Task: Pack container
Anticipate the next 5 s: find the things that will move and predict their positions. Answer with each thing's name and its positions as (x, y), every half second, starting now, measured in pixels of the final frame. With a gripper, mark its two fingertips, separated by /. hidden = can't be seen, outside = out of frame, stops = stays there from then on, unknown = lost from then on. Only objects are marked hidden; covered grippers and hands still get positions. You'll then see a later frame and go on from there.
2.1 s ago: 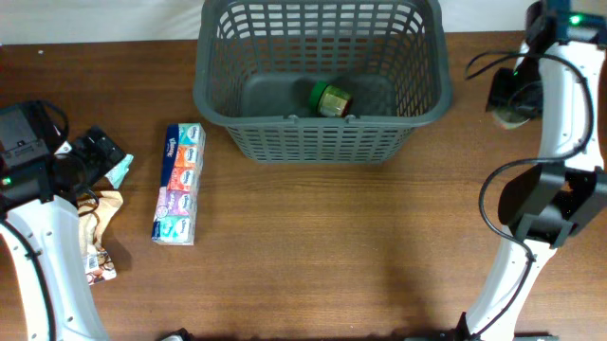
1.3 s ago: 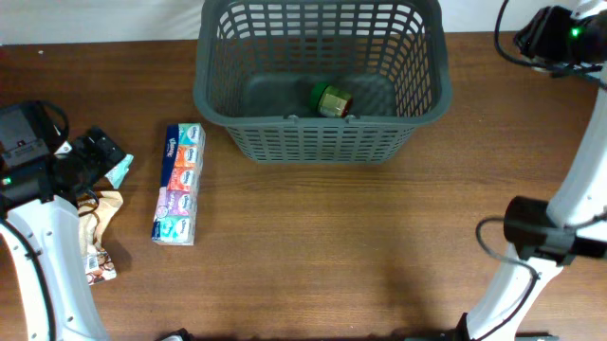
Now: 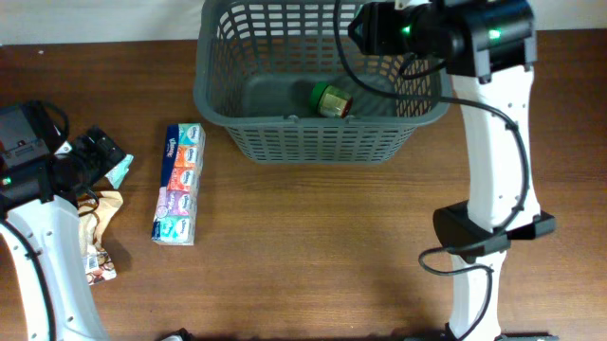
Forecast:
small round tin can: hidden (368, 72) (367, 100) (365, 118) (363, 123) stops
robot's right gripper: (356, 31)/(388, 31) (345, 55)/(374, 55) (350, 93)/(377, 92) (352, 117)/(377, 115) (349, 117)/(380, 115) (347, 118)/(383, 115) (353, 33)/(404, 31) (565, 6)/outside (590, 57)/outside (558, 129)/outside (558, 130)/(605, 161)

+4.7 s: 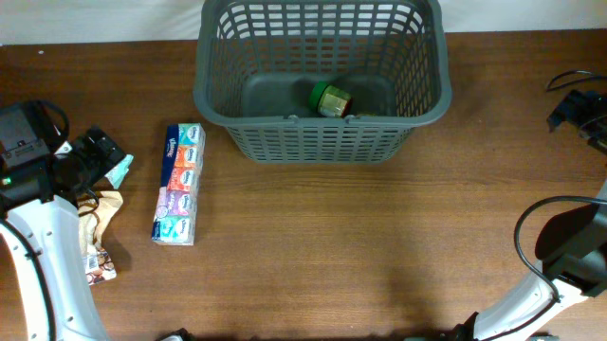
colorful tissue multipack: (178, 184) (178, 184) (178, 184) (178, 184) (178, 184) (178, 184) (178, 184) (178, 184) (178, 184) (176, 182) (161, 149)
robot's left gripper: (69, 185)/(111, 149) (69, 185)/(111, 149) (118, 197)/(153, 161) (110, 192)/(154, 166) (115, 172)/(161, 160) (156, 173)/(199, 170) (151, 189)/(194, 186) (155, 193)/(197, 190) (160, 199)/(200, 196) (173, 197)/(187, 196) (171, 186)/(178, 185)

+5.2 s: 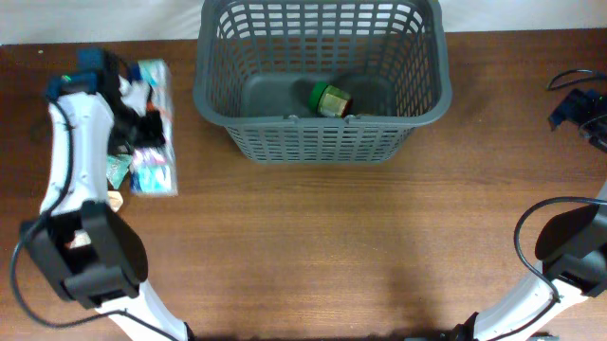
colorful tissue multipack: (153, 128) (130, 47) (249, 24) (301, 37) (316, 53) (316, 79) (314, 92) stops
robot's left gripper: (152, 142)/(160, 140) (107, 21)/(120, 21) outside (305, 24)/(314, 26) (314, 66)/(322, 68) (295, 64)/(339, 72) (242, 44)/(292, 47) (130, 73)/(188, 54) (75, 155)/(100, 101) (90, 187)/(102, 140) (89, 178)/(103, 133)

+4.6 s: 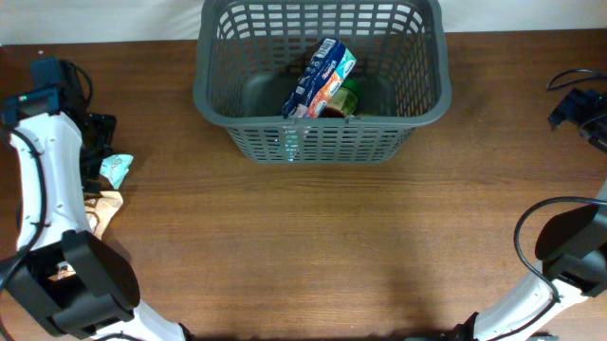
small teal packet: (107, 163) (107, 163) (107, 163) (107, 163) (107, 163) (108, 163) (108, 162) (91, 142) (93, 117) (115, 68) (160, 20)
beige snack bag: (86, 238) (86, 238) (86, 238) (86, 238) (86, 238) (88, 227) (91, 213) (87, 182) (97, 147) (116, 103) (153, 66)
robot's left gripper: (93, 187)/(105, 141) (90, 183)/(104, 139) (95, 183)/(109, 142) (100, 191)/(115, 152) (98, 195)/(113, 156) (105, 175)/(105, 175) (110, 171)/(111, 170) (71, 127)/(72, 126) (81, 118)/(81, 117) (107, 55)/(108, 54) outside

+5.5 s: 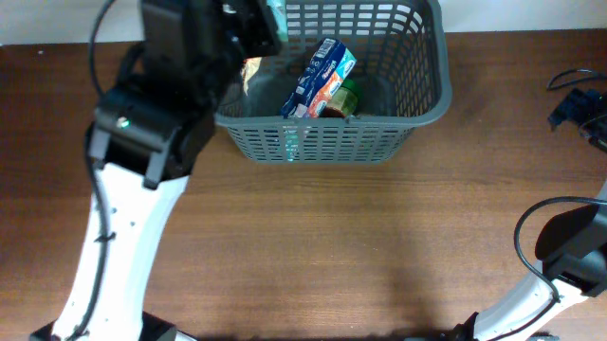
colorful tissue multipack: (315, 94) (315, 94) (318, 96) (328, 103) stops
small teal packet: (271, 15) (296, 5) (298, 77) (294, 96) (277, 92) stops
beige snack bag: (248, 59) (268, 80) (282, 97) (291, 96) (286, 94) stops
green-lidded jar: (342, 99) (342, 99) (346, 101) (362, 107) stops
robot's left gripper: outside (290, 20)/(291, 19) (295, 50)/(299, 49) (284, 60)/(311, 58) (265, 51)/(315, 47) (128, 37)/(190, 11) (57, 115)/(103, 64) (31, 181)/(51, 117) (82, 218)/(95, 167) (99, 228)/(119, 181) (99, 228)/(119, 181)

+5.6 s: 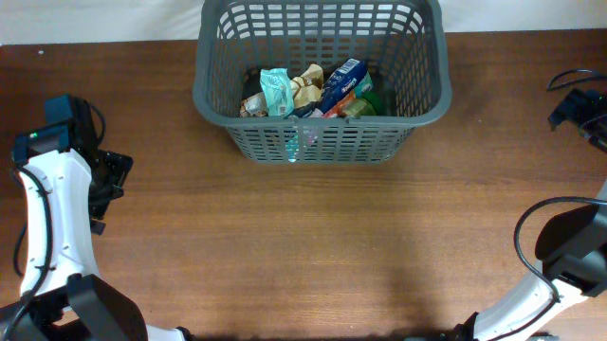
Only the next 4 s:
robot's right gripper: (558, 130)/outside (559, 130)/outside (580, 115)/outside (531, 190)/(593, 224) (504, 253)/(565, 283) (524, 167)/(587, 193) (492, 177)/(564, 177) (463, 191)/(534, 178) (451, 200)/(518, 186)

